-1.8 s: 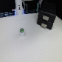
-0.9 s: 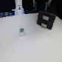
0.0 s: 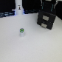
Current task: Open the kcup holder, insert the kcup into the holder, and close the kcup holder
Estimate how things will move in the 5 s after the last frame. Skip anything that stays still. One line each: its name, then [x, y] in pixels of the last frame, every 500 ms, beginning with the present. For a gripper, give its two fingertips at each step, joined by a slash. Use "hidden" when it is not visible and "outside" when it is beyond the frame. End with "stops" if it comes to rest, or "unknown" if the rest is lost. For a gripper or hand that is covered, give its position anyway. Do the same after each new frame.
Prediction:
black k-cup holder drawer with silver handle: [46, 16] [46, 16] [46, 16] [46, 16] [46, 16] [46, 16] [46, 17] [46, 18] [46, 20] [45, 21] [45, 23]
robot gripper: [42, 9]/[52, 11] [43, 12]/[52, 15] [43, 15]/[51, 18] [42, 18]/[50, 21] [42, 18]/[49, 21] [42, 19]/[49, 21] [42, 20]/[48, 23] [41, 22]/[47, 26] [40, 25]/[47, 28] [39, 27]/[46, 31] [39, 29]/[46, 33]

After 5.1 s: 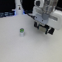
robot gripper: [38, 29]/[46, 34] [38, 29]/[47, 34] [37, 25]/[46, 32] [34, 22]/[40, 31] [31, 22]/[35, 31] [28, 23]/[30, 33] [24, 26]/[25, 36] [23, 26]/[24, 36] [23, 27]/[23, 36] [23, 27]/[23, 36] [23, 27]/[23, 37]

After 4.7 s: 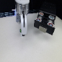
white k-cup with green lid: [22, 32] hidden hidden hidden [22, 32] [25, 27] [29, 18] [32, 15] [36, 14] [40, 12] [40, 13]
robot gripper: [23, 27]/[23, 36] [23, 28]/[23, 37] [22, 29]/[23, 38] [22, 30]/[23, 38] [23, 31]/[23, 36] [25, 26]/[26, 30] [28, 17]/[30, 22] [32, 15]/[34, 19] [35, 14]/[39, 17] [38, 12]/[42, 15] [38, 13]/[43, 15]

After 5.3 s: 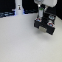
white k-cup with green lid: [41, 12] [45, 11] [46, 14] [45, 15] [47, 14] [46, 16] [46, 17] [45, 17] [45, 19] [45, 20] [45, 20]
robot gripper: [39, 13]/[44, 15] [42, 12]/[47, 14] [43, 14]/[49, 16] [43, 15]/[48, 18] [44, 14]/[50, 16] [43, 16]/[49, 18] [43, 16]/[49, 19] [43, 17]/[48, 19] [42, 17]/[50, 20] [42, 14]/[51, 17] [40, 12]/[50, 15]

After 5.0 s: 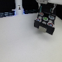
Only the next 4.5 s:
black k-cup holder drawer with silver handle: [45, 23] [45, 23] [45, 23] [45, 23] [45, 23] [45, 23] [45, 21] [46, 20] [46, 18] [46, 16]
robot gripper: [40, 12]/[50, 15] [39, 14]/[49, 17] [36, 17]/[46, 21] [36, 23]/[47, 27] [37, 28]/[47, 31] [38, 31]/[49, 33] [40, 30]/[50, 31] [42, 27]/[50, 27] [44, 24]/[51, 23] [45, 21]/[52, 20]

